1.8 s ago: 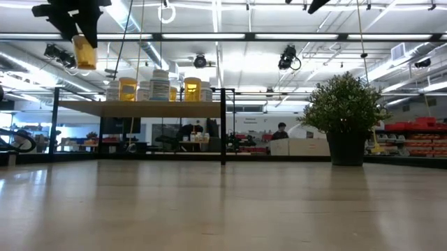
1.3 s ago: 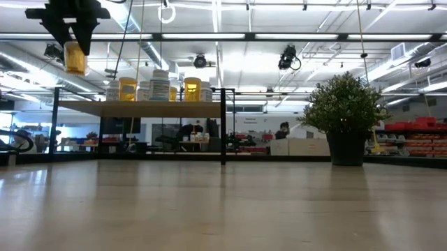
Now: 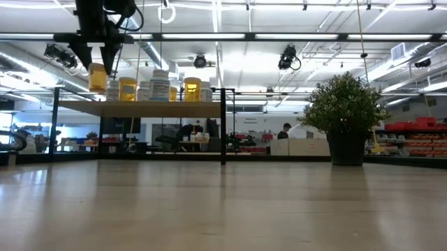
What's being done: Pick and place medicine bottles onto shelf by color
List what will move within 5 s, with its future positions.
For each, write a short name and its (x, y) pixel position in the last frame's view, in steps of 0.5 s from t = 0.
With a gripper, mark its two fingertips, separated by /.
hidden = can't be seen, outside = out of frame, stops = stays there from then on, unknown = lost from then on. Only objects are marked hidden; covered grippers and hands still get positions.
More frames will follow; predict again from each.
amber pill bottle: (98, 78) (97, 82) (97, 82) (97, 81) (95, 79) (93, 82) (92, 87) (91, 87) (93, 88) (95, 89) (96, 89)
robot's left gripper: (92, 74)/(108, 75) (92, 79)/(108, 80) (93, 79)/(109, 80) (96, 77)/(112, 79) (91, 74)/(108, 77) (90, 75)/(107, 78) (84, 86)/(102, 87) (84, 85)/(102, 86) (86, 88)/(105, 89) (88, 90)/(108, 90) (88, 86)/(108, 86)

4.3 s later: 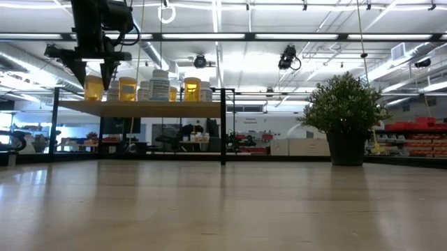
robot's left gripper: (87, 89)/(106, 90) (88, 90)/(108, 90) (87, 75)/(108, 71) (118, 20)/(130, 6) outside outside outside outside outside outside outside
robot's right gripper: outside/(301, 1) outside/(302, 1) outside/(301, 1) outside/(302, 3) outside/(308, 6) outside/(306, 6) outside (292, 5)/(292, 6) (299, 23)/(299, 23) (334, 48)/(334, 48) (339, 69)/(339, 69)

